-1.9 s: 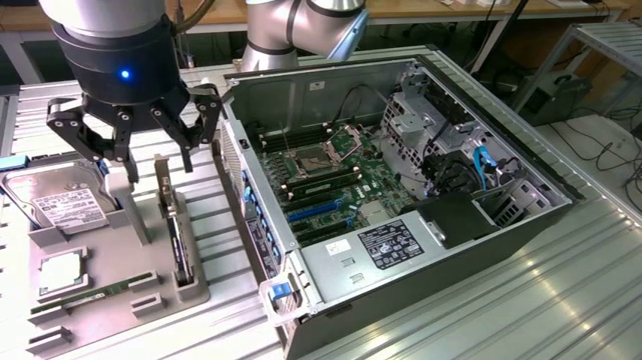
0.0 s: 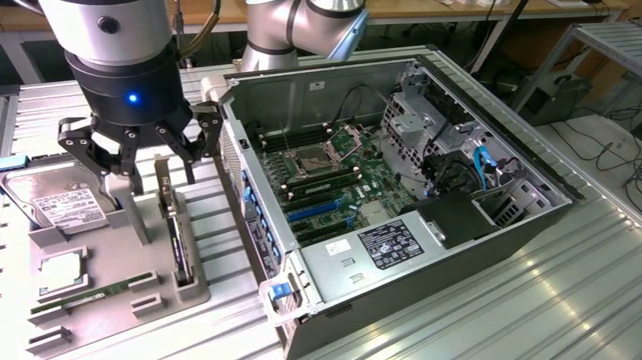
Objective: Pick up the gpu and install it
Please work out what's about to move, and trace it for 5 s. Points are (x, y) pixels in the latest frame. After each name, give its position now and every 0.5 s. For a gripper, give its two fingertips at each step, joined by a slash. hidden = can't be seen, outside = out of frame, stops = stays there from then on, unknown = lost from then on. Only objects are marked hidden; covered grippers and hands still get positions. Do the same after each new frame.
gripper: (188, 179)/(142, 188) (189, 183)/(144, 192) (190, 185)/(145, 194) (190, 188)/(146, 198) (190, 193)/(146, 202) (191, 198)/(148, 207) (192, 201)/(150, 210) (193, 204)/(151, 213) (193, 206)/(152, 216) (194, 209)/(153, 218) (194, 212)/(154, 221)

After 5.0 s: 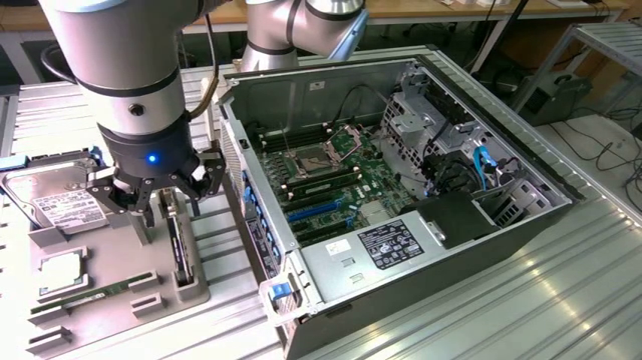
gripper: (194, 212)/(154, 221) (195, 216)/(155, 225) (196, 221)/(156, 230) (197, 225)/(158, 235) (197, 229)/(159, 239) (197, 231)/(159, 242) (197, 234)/(160, 245) (198, 236)/(161, 247) (195, 238)/(165, 247) (195, 238)/(165, 248) (186, 239)/(173, 243)

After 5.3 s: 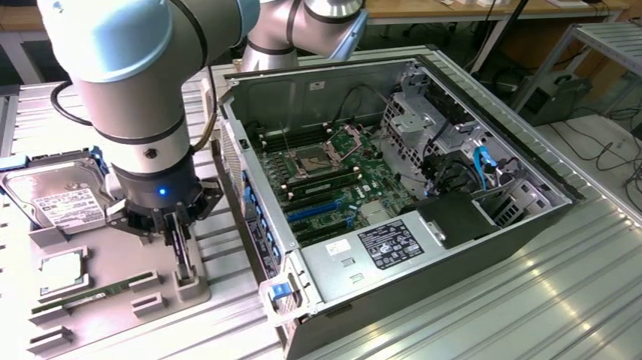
graphics card: (178, 235) (175, 228) (173, 223) (172, 221) (171, 220) (171, 218) (170, 216) (169, 214) (169, 212) (168, 210) (167, 207)
gripper: (185, 237)/(172, 241) (183, 228)/(169, 232) (181, 222)/(167, 226) (180, 221)/(166, 225) (180, 219)/(165, 223) (179, 218)/(165, 222) (179, 216)/(164, 220) (178, 214)/(163, 218) (178, 212)/(163, 216) (177, 209)/(162, 213) (176, 206)/(161, 210)

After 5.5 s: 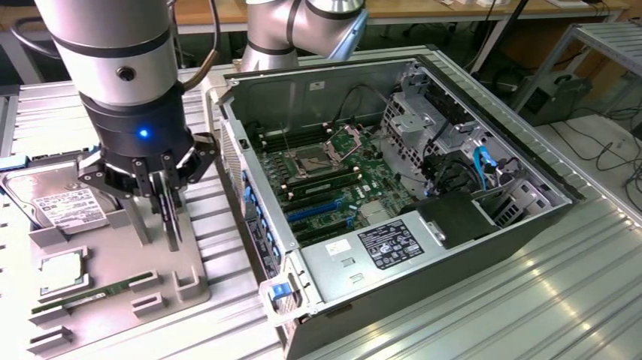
graphics card: (166, 205) (164, 202) (163, 199) (161, 195) (160, 191) (159, 188) (158, 184) (157, 181) (156, 178) (154, 175) (153, 173)
gripper: (175, 204)/(160, 208) (174, 201)/(159, 205) (173, 198)/(157, 202) (172, 194)/(156, 198) (171, 190)/(154, 194) (170, 187)/(153, 191) (169, 184)/(152, 188) (168, 180)/(150, 184) (167, 178)/(149, 182) stops

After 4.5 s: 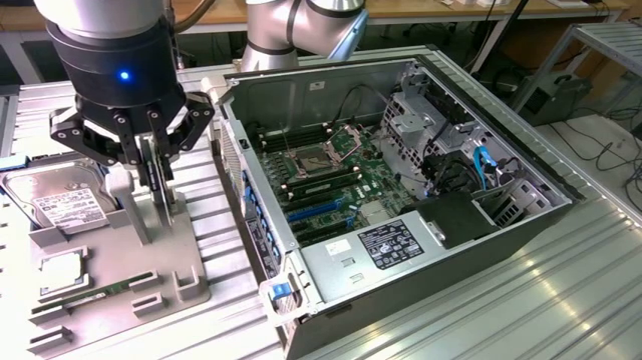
graphics card: (154, 175) (153, 173) (152, 170) (152, 166) (150, 162) (150, 159) (149, 156) (148, 153) (146, 149) (145, 144) (143, 140)
gripper: (166, 176)/(149, 180) (165, 173)/(148, 177) (165, 171)/(147, 175) (164, 168)/(146, 172) (163, 165)/(145, 169) (162, 163)/(144, 167) (161, 160)/(142, 164) (160, 157)/(141, 161) (159, 154)/(140, 158) (158, 151)/(139, 155) (157, 148)/(138, 151)

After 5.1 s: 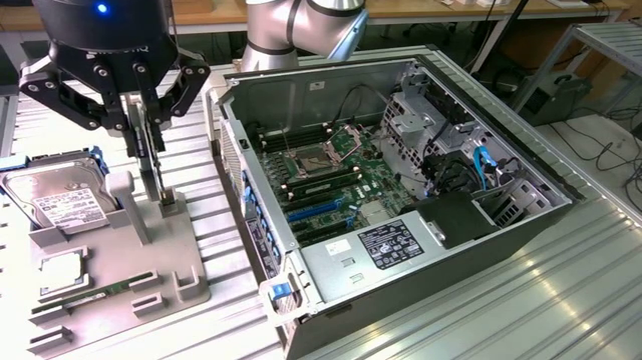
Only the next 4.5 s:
graphics card: (142, 139) (141, 135) (139, 131) (139, 128) (142, 127) (144, 126) (147, 126) (149, 125) (158, 124) (167, 123)
gripper: (157, 147)/(137, 150) (156, 143)/(136, 147) (154, 139)/(134, 142) (153, 135)/(133, 139) (153, 135)/(133, 138) (153, 135)/(133, 138) (157, 134)/(137, 138) (163, 133)/(143, 137) (171, 132)/(151, 135) (179, 131)/(159, 134)

